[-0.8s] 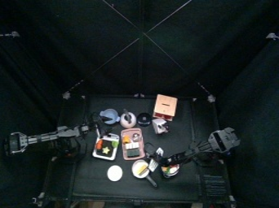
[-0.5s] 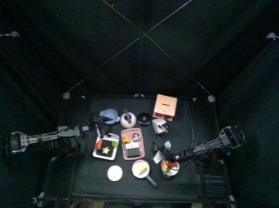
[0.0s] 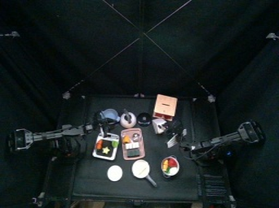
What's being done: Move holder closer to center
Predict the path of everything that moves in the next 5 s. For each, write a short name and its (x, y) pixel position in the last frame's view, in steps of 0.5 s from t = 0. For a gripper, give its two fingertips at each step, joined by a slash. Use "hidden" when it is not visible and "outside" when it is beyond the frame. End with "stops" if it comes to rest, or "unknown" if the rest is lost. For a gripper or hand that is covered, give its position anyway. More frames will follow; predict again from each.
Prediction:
white utensil holder: (160, 126) (160, 126) (160, 126) (160, 126) (160, 126) (160, 127) (161, 130) (160, 133) (158, 136) (156, 140) (154, 144)
left gripper: (106, 137)/(117, 125) (127, 134)/(131, 121) (141, 132)/(144, 121) (151, 132)/(151, 121) (155, 132)/(155, 121) (157, 131)/(156, 122) (157, 132)/(156, 127) (156, 136)/(155, 132) (154, 140)/(154, 136) (152, 144)/(152, 140) (150, 147)/(150, 143)
right gripper: (166, 143)/(164, 139) (168, 131)/(168, 127) (164, 130)/(164, 124) (162, 131)/(163, 123) (162, 132)/(163, 123) (163, 132)/(163, 124) (165, 133)/(165, 128) (164, 138)/(164, 132) (162, 141)/(162, 136) (160, 145)/(160, 140) (159, 149)/(158, 144)

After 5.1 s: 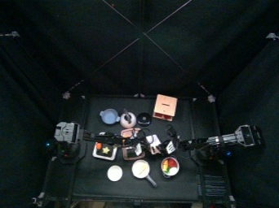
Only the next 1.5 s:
left gripper: (150, 148)/(150, 143) (147, 150)/(148, 139) (146, 148)/(147, 137) (145, 147)/(146, 135)

